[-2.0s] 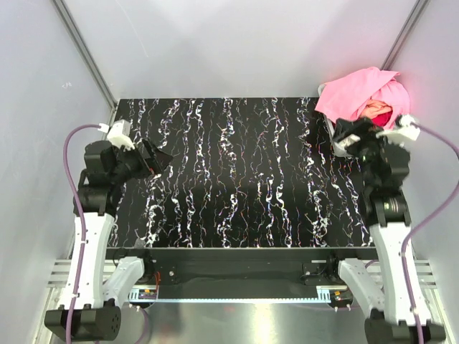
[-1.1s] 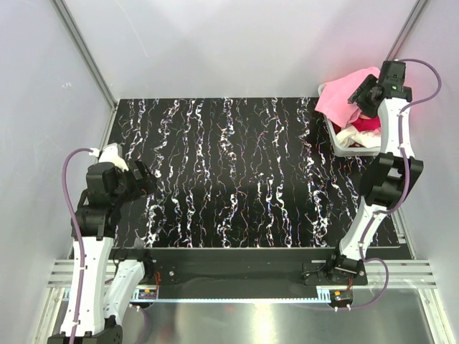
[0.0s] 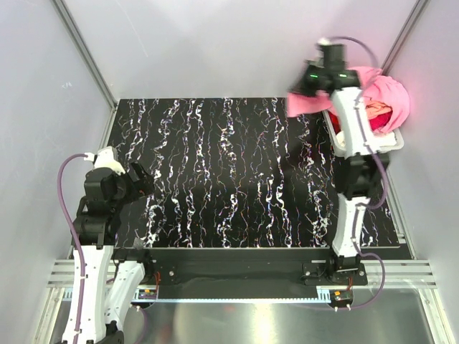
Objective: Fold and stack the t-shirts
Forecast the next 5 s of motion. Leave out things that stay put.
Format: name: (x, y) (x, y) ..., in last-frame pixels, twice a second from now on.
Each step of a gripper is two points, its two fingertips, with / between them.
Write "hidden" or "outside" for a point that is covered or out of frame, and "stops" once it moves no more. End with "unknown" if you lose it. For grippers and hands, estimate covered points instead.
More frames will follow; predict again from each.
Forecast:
pink t-shirt: (357, 97) (277, 116) (267, 142) (250, 151) (243, 155) (244, 155) (244, 155) (244, 155) (244, 155) (238, 156) (209, 167)
robot's left gripper: (126, 186)/(152, 177) (124, 185)/(150, 176) (124, 185)/(149, 176) (123, 185)/(149, 175) (171, 188)/(192, 184) (205, 173)/(217, 171) (213, 169)/(223, 169) (211, 169)/(220, 169) (214, 167)/(214, 167) (180, 141)/(180, 141) (143, 155)/(143, 155)
robot's right gripper: (289, 90)/(289, 90) (234, 55)/(234, 55) (213, 94)/(213, 94) (165, 96)/(182, 99) (257, 110)/(279, 117) (265, 158)/(287, 163) (269, 162)/(292, 166) (270, 166)/(293, 168) (271, 167)/(294, 169) (275, 166)/(299, 168) (270, 170)/(290, 175)

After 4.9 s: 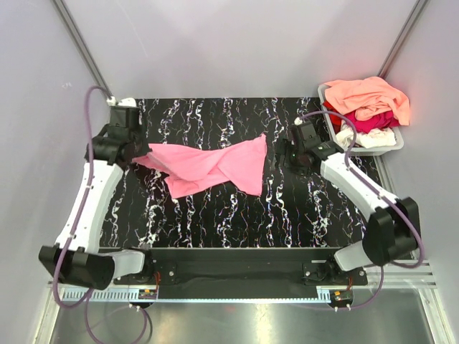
pink t-shirt: (209, 167) (208, 167) (208, 167) (207, 166) (207, 169) (215, 192) (241, 213) (222, 193) (217, 193) stops
robot's left gripper: (141, 148)/(141, 148) (143, 165)/(143, 165) (142, 166)/(142, 166) (142, 167)/(142, 167) (138, 151)/(138, 151) (113, 146)/(113, 146) (88, 150)/(88, 150) (140, 120)/(140, 120) (136, 142)/(153, 135) (145, 173)/(160, 168) (140, 173)/(155, 169)
robot's right gripper: (272, 168)/(293, 173) (261, 188)/(274, 192) (254, 193)/(262, 195) (257, 194)/(257, 194) (263, 162)/(263, 162) (313, 145)/(313, 145) (400, 150)/(400, 150) (283, 85)/(284, 85) (269, 120)/(291, 123) (257, 131)/(275, 135) (250, 126)/(253, 127)

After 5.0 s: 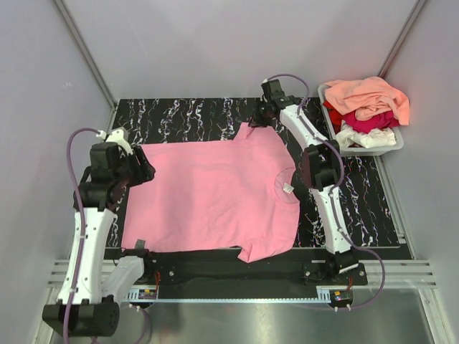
pink t-shirt: (217, 193) (217, 193) (208, 192) (209, 190) (209, 190) (217, 182) (224, 172) (227, 167) stops
robot's left gripper: (140, 173)/(154, 169) (140, 182)/(154, 180) (141, 183)/(156, 180) (143, 174)/(158, 169) (144, 166)/(155, 159) (155, 153)/(164, 147) (165, 134)/(176, 128) (145, 124)/(161, 116) (143, 181)/(161, 174) (146, 186)/(162, 180) (146, 185)/(162, 179)
robot's right gripper: (249, 126)/(252, 127) (242, 129)/(243, 129) (214, 120)/(228, 126) (248, 106)/(264, 111) (245, 132)/(259, 135) (269, 123)/(282, 129) (277, 112)/(291, 120) (283, 116)/(300, 123) (277, 224)/(293, 232) (276, 224)/(283, 228) (277, 205)/(277, 205)

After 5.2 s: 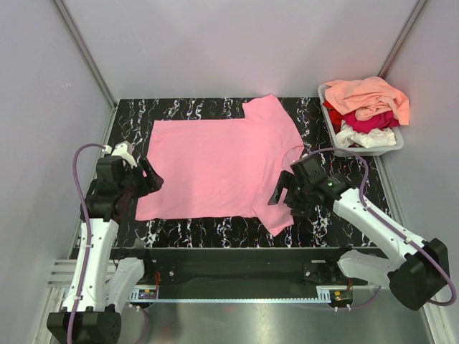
robot's left gripper: (146, 185)/(162, 179) (146, 185)/(162, 179) (146, 185)/(162, 179) (146, 185)/(162, 179) (145, 184)/(161, 179) (145, 184)/(161, 179) (145, 184)/(161, 179) (145, 184)/(161, 179) (144, 204)/(167, 193) (153, 205)/(170, 191) (150, 224)/(163, 208)
robot's right gripper: (270, 203)/(290, 212) (283, 220)/(303, 230) (284, 229)/(297, 235) (286, 231)/(293, 234) (277, 231)/(289, 236) (271, 232)/(284, 235) (270, 234)/(282, 238) (273, 234)/(273, 234) (281, 216)/(281, 216) (291, 208)/(291, 208) (292, 204)/(292, 204)

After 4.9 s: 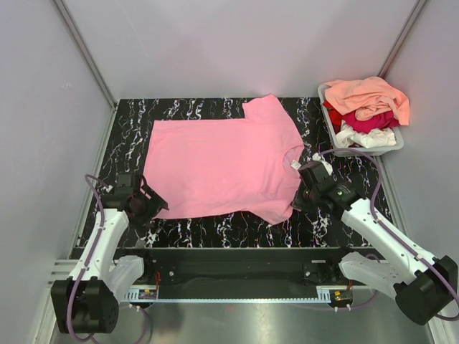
pink t-shirt: (227, 166) (227, 166) (227, 166) (228, 167) (229, 163) (229, 155) stops
robot's left gripper: (152, 225)/(166, 209) (149, 222)/(158, 211) (149, 218)/(152, 215) (152, 216)/(152, 216) (151, 183)/(151, 183) (156, 175)/(156, 175) (158, 174)/(158, 174) (157, 172)/(157, 172) (154, 152)/(160, 149) (148, 164)/(158, 160) (143, 179)/(154, 176)
robot's right gripper: (293, 204)/(293, 204) (293, 206)/(293, 206) (292, 207)/(292, 207) (294, 216)/(294, 216) (290, 194)/(290, 194) (294, 172)/(294, 172) (294, 162)/(294, 162) (293, 158)/(293, 158) (288, 133)/(304, 138) (282, 156)/(294, 162) (274, 169)/(283, 174)

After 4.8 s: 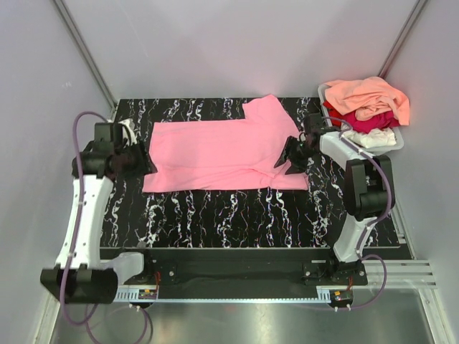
pink t-shirt: (230, 152) (230, 152) (230, 152) (230, 152) (230, 152) (230, 152) (232, 152) (233, 153) (234, 156) (236, 168) (237, 176)
robot's left gripper: (145, 173)/(156, 169) (140, 191)/(153, 187) (138, 188)/(150, 185) (139, 188)/(149, 185) (141, 189)/(151, 185) (149, 192)/(160, 188) (147, 196)/(160, 189) (149, 197)/(160, 189) (149, 188)/(149, 188) (142, 189)/(144, 187) (127, 190)/(144, 177)
robot's right gripper: (275, 167)/(285, 173) (271, 173)/(278, 177) (271, 170)/(271, 170) (257, 147)/(261, 148) (260, 148)/(274, 152) (292, 186)/(307, 194) (306, 185)/(306, 186) (306, 184)/(306, 184) (309, 187)/(309, 187) (314, 197)/(314, 197) (312, 183)/(331, 200)

